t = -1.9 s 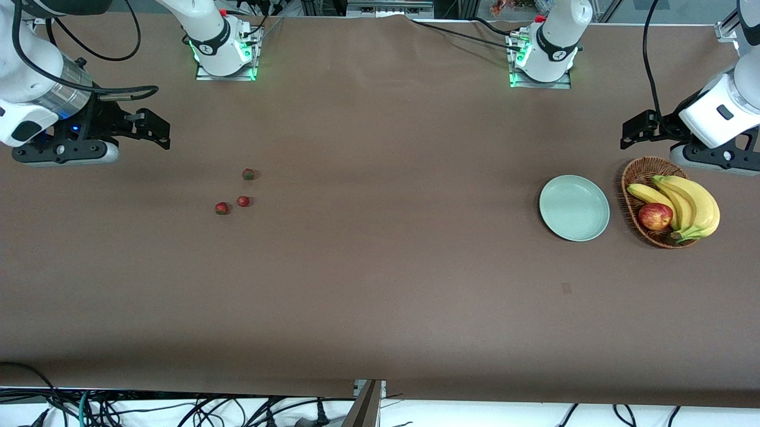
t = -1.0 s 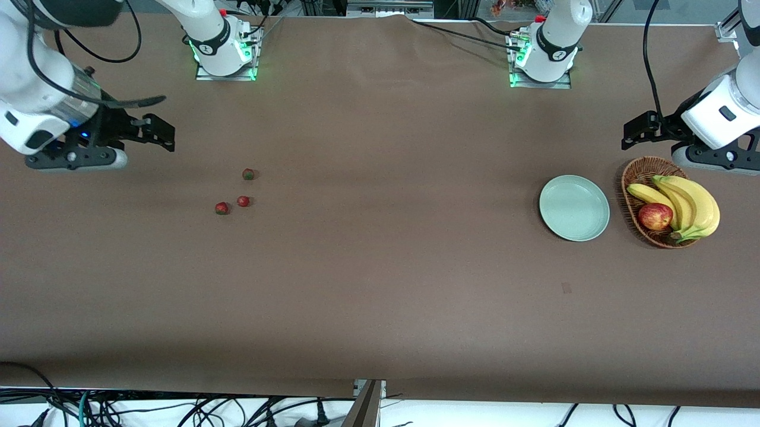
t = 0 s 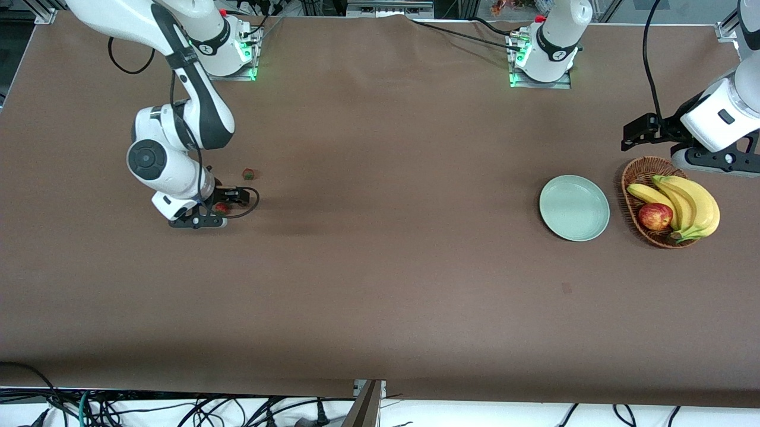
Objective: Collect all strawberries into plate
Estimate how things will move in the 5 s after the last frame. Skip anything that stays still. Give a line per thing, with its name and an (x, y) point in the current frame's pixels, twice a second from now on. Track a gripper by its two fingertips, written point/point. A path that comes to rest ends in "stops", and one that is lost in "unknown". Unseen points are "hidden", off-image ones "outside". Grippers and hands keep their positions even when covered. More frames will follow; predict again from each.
small red strawberry: hidden hidden hidden hidden hidden hidden (463, 206) (487, 220) (491, 226) stops
robot's left gripper: (623, 147)/(668, 152) (623, 146)/(668, 152) (623, 147)/(668, 152) (622, 148)/(667, 154) (619, 153)/(664, 158) (613, 161)/(656, 166) (603, 172)/(644, 177) (595, 177)/(634, 182) (549, 185)/(586, 188) (487, 198)/(519, 197) (474, 223)/(504, 219)
robot's right gripper: (211, 204)/(242, 203) (227, 200)/(254, 201) (234, 203)/(254, 204) (240, 204)/(250, 204) (301, 210)/(311, 212) (404, 211)/(412, 215) (451, 197)/(461, 203) (418, 209)/(437, 220) (322, 204)/(349, 212) (252, 181)/(278, 187) (225, 179)/(250, 183)

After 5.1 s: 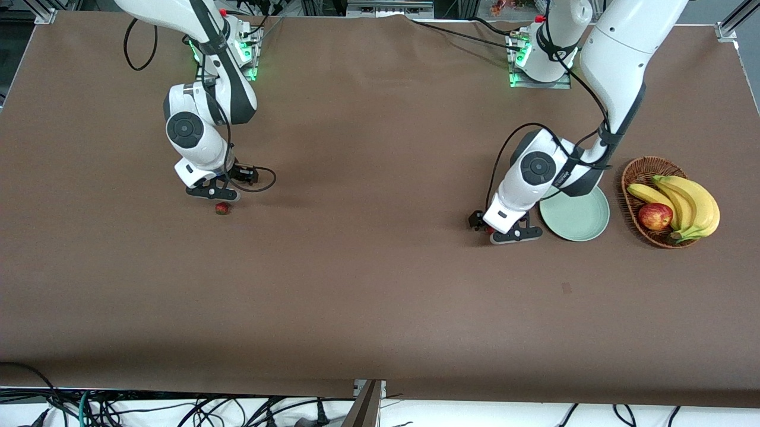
small red strawberry: (492, 229) hidden hidden hidden hidden hidden (584, 213) stops
robot's left gripper: (476, 227)/(505, 223) (481, 231)/(501, 229) (492, 226)/(504, 224) (545, 220)/(558, 219) (596, 212)/(609, 213) (588, 205)/(599, 206) (586, 205)/(617, 210) (606, 207)/(641, 212) (565, 206)/(600, 209) (504, 208)/(537, 206) (462, 211)/(493, 207)
robot's right gripper: (225, 180)/(250, 183) (222, 182)/(246, 185) (232, 178)/(256, 182) (240, 176)/(258, 179) (246, 179)/(256, 180) (320, 196)/(331, 198) (414, 211)/(423, 216) (442, 202)/(452, 208) (404, 207)/(430, 220) (289, 216)/(322, 223) (198, 214)/(230, 215)

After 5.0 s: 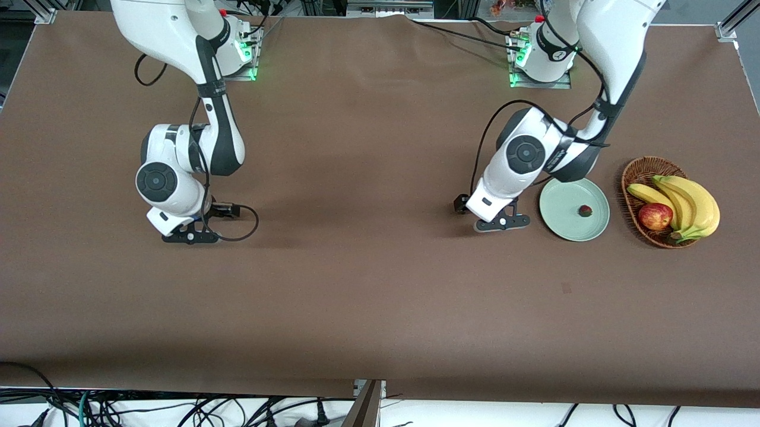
strawberry with green top: (463, 209) hidden hidden hidden hidden hidden (575, 209) stops
small red strawberry: hidden (222, 209) hidden hidden hidden hidden (435, 209) (432, 207) (431, 206) (431, 206) hidden
robot's left gripper: (462, 211)/(493, 207) (451, 210)/(481, 206) (452, 206)/(471, 204) (458, 212)/(469, 210) (502, 223)/(513, 222) (573, 212)/(584, 213) (572, 204)/(591, 206) (569, 205)/(603, 208) (519, 209)/(553, 207) (434, 204)/(465, 196) (423, 212)/(452, 203)
robot's right gripper: (198, 214)/(230, 215) (203, 206)/(232, 207) (208, 208)/(225, 208) (216, 211)/(226, 211) (266, 223)/(277, 224) (368, 223)/(377, 227) (426, 205)/(435, 209) (410, 205)/(434, 217) (342, 202)/(375, 214) (252, 190)/(291, 200) (151, 152)/(194, 154)

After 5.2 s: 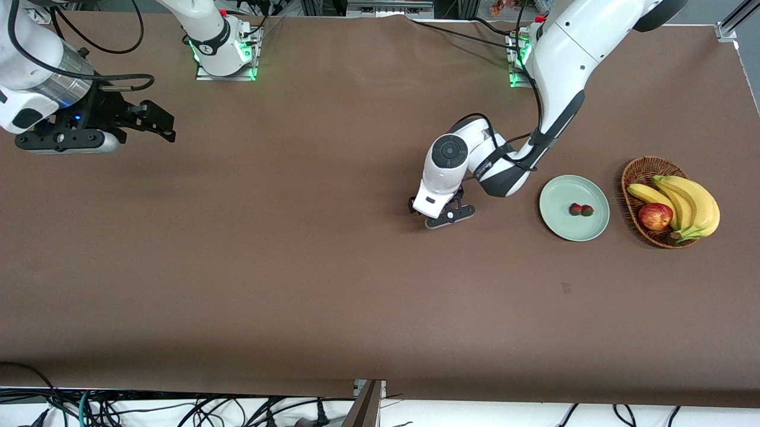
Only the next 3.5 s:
robot's left gripper: (419, 211)/(445, 203) (423, 208)/(433, 204) (425, 211)/(436, 208) (499, 208)/(510, 205) (561, 204)/(573, 204) (553, 202)/(565, 203) (572, 203)/(606, 206) (599, 178)/(639, 182)
robot's right gripper: (128, 140)/(173, 139) (129, 149)/(173, 147) (131, 155)/(175, 153) (116, 158)/(159, 158) (118, 158)/(161, 158) (123, 158)/(166, 157) (130, 160)/(173, 159) (134, 161)/(177, 159)

